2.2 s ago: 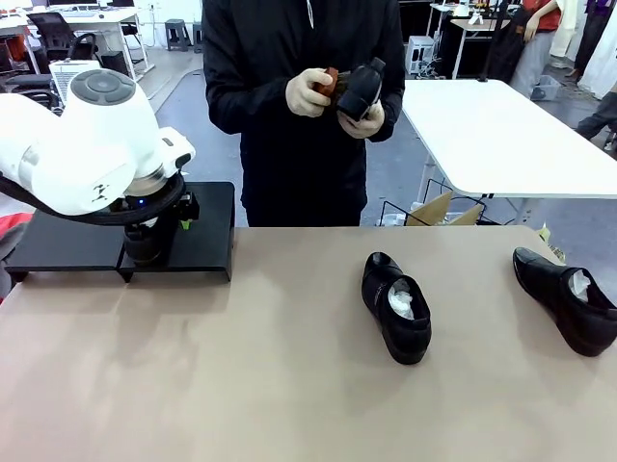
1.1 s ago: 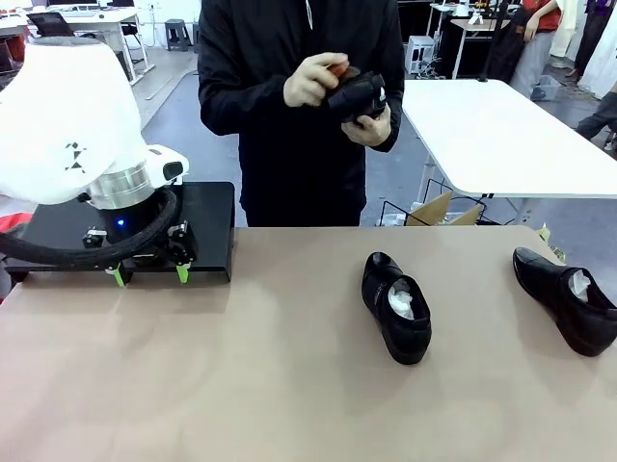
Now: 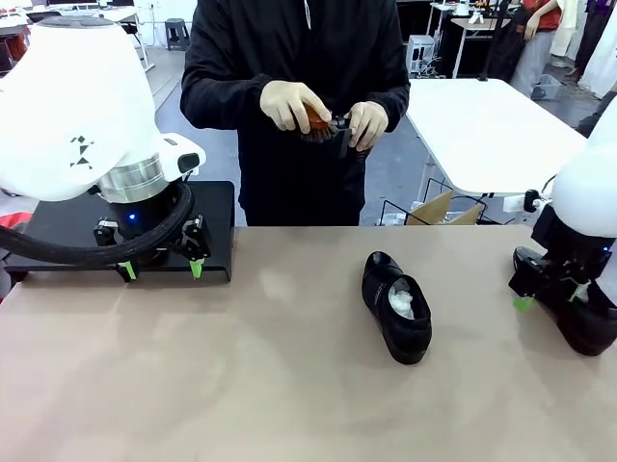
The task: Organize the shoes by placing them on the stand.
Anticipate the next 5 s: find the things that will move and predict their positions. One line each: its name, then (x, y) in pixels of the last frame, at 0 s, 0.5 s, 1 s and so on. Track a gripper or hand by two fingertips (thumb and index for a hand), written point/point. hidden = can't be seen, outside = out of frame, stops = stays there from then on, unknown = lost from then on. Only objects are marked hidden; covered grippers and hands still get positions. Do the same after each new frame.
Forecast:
black leather shoe: (569, 301) (569, 301) (569, 301) (569, 301) (567, 302) (575, 298) (584, 293) (594, 288) (586, 277) (577, 268) (547, 271)
black leather shoe: (318, 133) (322, 141) (328, 147) (329, 144) (340, 146) (340, 146) (338, 145) (336, 145) (346, 128) (357, 113) (356, 120)
wooden shoe brush: (315, 123) (325, 127) (323, 136) (329, 133) (345, 121) (344, 123) (338, 130) (333, 137) (336, 112) (341, 88) (342, 93)
hand on the left: (316, 108)/(330, 119) (326, 111)/(340, 124) (324, 117)/(337, 131) (331, 117)/(344, 131) (344, 106)/(360, 113) (343, 108)/(359, 116) (339, 113)/(354, 124) (334, 119)/(348, 133) (337, 101)/(348, 103) (341, 83)/(349, 75) (342, 85)/(351, 81)
hand on the right: (346, 116)/(351, 145) (345, 118)/(354, 150) (342, 122)/(362, 152) (345, 122)/(361, 151) (356, 116)/(386, 133) (357, 116)/(386, 134) (354, 119)/(377, 141) (351, 121)/(369, 149) (367, 115)/(363, 145) (382, 110)/(359, 141) (380, 120)/(361, 142)
robot's right gripper: (563, 299)/(519, 308) (590, 301)/(543, 305) (587, 299)/(540, 303) (572, 303)/(535, 306) (560, 308)/(546, 309) (557, 308)/(555, 308) (593, 285)/(590, 285) (602, 295)/(599, 295) (586, 276)/(583, 276) (571, 276)/(567, 276) (544, 269)/(541, 269)

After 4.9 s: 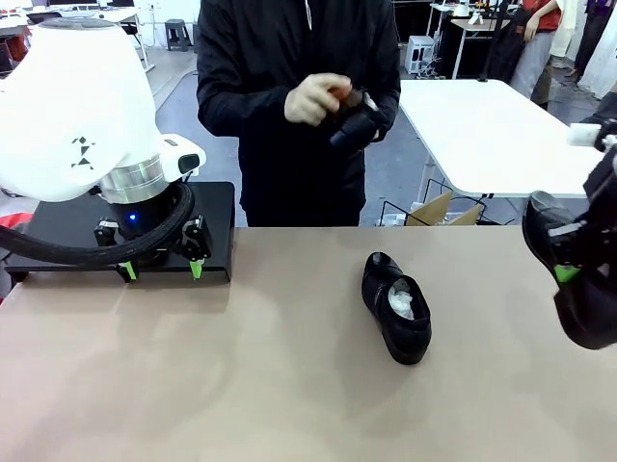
black leather shoe: (577, 269) (424, 277) (381, 316) (338, 356) (304, 391) stops
black leather shoe: (356, 120) (355, 119) (361, 118) (366, 117) (369, 117) (366, 126) (376, 130) (380, 134) (389, 137) (391, 139) (393, 132)
wooden shoe brush: (341, 95) (343, 82) (343, 83) (343, 85) (342, 83) (349, 91) (354, 100) (362, 111) (364, 105) (364, 105) (359, 107)
hand on the left: (342, 88)/(350, 85) (341, 75)/(355, 68) (341, 76)/(354, 70) (341, 77)/(353, 72) (342, 74)/(355, 70) (351, 83)/(364, 79) (356, 90)/(370, 89) (366, 99)/(383, 100) (366, 95)/(382, 94) (366, 95)/(382, 94) (361, 96)/(373, 103)
hand on the right: (380, 120)/(362, 142) (380, 117)/(359, 142) (375, 114)/(354, 134) (370, 111)/(349, 126) (364, 111)/(343, 121) (368, 120)/(343, 142) (368, 103)/(388, 150) (380, 108)/(397, 150) (377, 105)/(400, 159) (378, 108)/(393, 162) (383, 110)/(384, 149)
robot's right gripper: (563, 274)/(560, 274) (416, 284)/(412, 285) (320, 359)/(317, 359) (287, 397)/(284, 397) (286, 398)/(283, 398) (291, 404)/(273, 406) (301, 389)/(254, 390) (309, 389)/(250, 391) (309, 389)/(250, 391) (324, 352)/(263, 349) (379, 326)/(317, 321)

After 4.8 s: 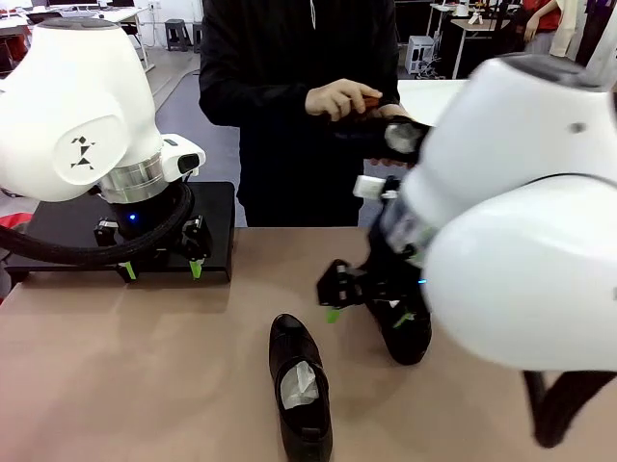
black leather shoe: (301, 391) (301, 391) (301, 391) (301, 391) (301, 391) (301, 391) (301, 391) (301, 391) (300, 391) (290, 380) (250, 340)
black leather shoe: (390, 141) (397, 119) (399, 113) (383, 124) (374, 133) (368, 138) (379, 137) (377, 127) (365, 120) (352, 116) (361, 134)
wooden shoe brush: (364, 106) (352, 109) (347, 92) (349, 97) (360, 102) (372, 107) (364, 105) (351, 96) (308, 107) (265, 123) (270, 132)
hand on the left: (366, 95)/(382, 95) (354, 96)/(359, 114) (347, 80)/(353, 88) (353, 85)/(365, 86) (365, 90)/(380, 88) (379, 92)/(396, 92) (368, 93)/(384, 92) (353, 87)/(367, 85) (308, 95)/(317, 103) (265, 108)/(270, 126) (270, 118)/(274, 137)
hand on the right: (379, 111)/(388, 163) (389, 108)/(378, 129) (395, 108)/(376, 116) (382, 116)/(359, 136) (375, 119)/(359, 153) (370, 119)/(363, 161) (371, 110)/(375, 159) (374, 114)/(356, 144) (367, 114)/(345, 133) (355, 112)/(336, 125) (359, 118)/(360, 131)
robot's left gripper: (196, 274)/(141, 273) (196, 274)/(141, 273) (196, 274)/(141, 273) (231, 301)/(169, 301) (282, 365)/(214, 378) (290, 389)/(227, 391) (295, 404)/(235, 407) (291, 412)/(255, 416) (282, 417)/(276, 418) (278, 408)/(275, 408) (211, 339)/(209, 338)
robot's right gripper: (388, 322)/(327, 315) (390, 327)/(329, 323) (551, 292)/(493, 285) outside/(569, 287) outside/(559, 284) stops

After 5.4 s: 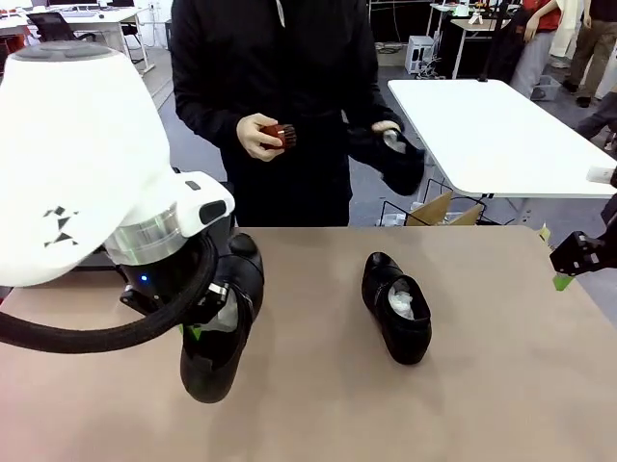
black leather shoe: (223, 318) (206, 254) (216, 221) (213, 209) (207, 203) (205, 204) (206, 209) (207, 218) stops
black leather shoe: (380, 157) (436, 244) (449, 295) (452, 306) stops
hand on the left: (277, 122)/(281, 143) (279, 119)/(278, 142) (279, 118)/(274, 141) (282, 119)/(279, 142) (284, 120)/(284, 143) (279, 117)/(285, 140) (273, 114)/(282, 135) (273, 123)/(282, 144) (283, 134)/(290, 157) (278, 124)/(282, 146) (279, 124)/(283, 147)
hand on the right: (373, 127)/(400, 140) (424, 215)/(466, 238) (435, 266)/(481, 290) (442, 276)/(484, 299) (435, 254)/(465, 275) (389, 218)/(402, 229) (350, 211)/(355, 217) (353, 208)/(358, 217) (353, 219)/(361, 226) (362, 223)/(371, 228) (362, 222)/(370, 228)
robot's left gripper: (195, 332)/(193, 332) (180, 280)/(178, 280) (192, 232)/(190, 232) (194, 219)/(192, 219) (186, 219)/(184, 219) (188, 220)/(186, 220) (191, 221)/(188, 222) (196, 211)/(171, 212) (201, 197)/(154, 199) stops
robot's right gripper: outside/(559, 284) outside/(583, 273) outside stops

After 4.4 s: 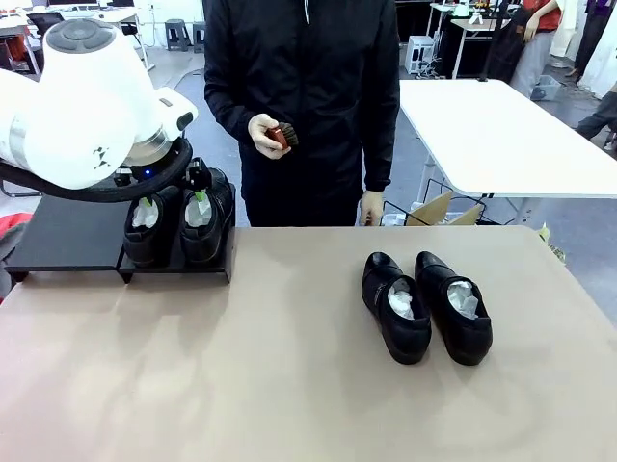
robot's left gripper: (200, 198)/(154, 201) (202, 197)/(155, 200) (162, 192)/(107, 191) (131, 212)/(74, 211) stops
robot's right gripper: outside outside outside outside/(591, 299) outside/(592, 300) (546, 248)/(497, 261) (546, 250)/(496, 262) (509, 277)/(457, 291) (481, 287)/(431, 302) (462, 302)/(410, 316) (444, 304)/(395, 312)

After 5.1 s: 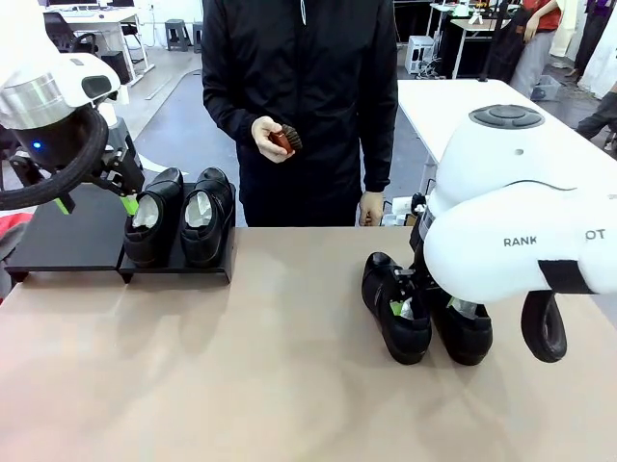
black leather shoe: (397, 308) (397, 308) (397, 308) (397, 308) (394, 307) (388, 307) (337, 328) (293, 349) (294, 349) (299, 355) (300, 356)
robot's right gripper: (443, 303)/(396, 309) (433, 301)/(403, 301) (431, 312)/(402, 311) (423, 314)/(398, 314) (416, 314)/(414, 314) (410, 313)/(408, 313) (348, 331)/(346, 332) (314, 358)/(311, 358) (316, 359)/(313, 358) (326, 370)/(310, 368) (345, 372)/(302, 370)

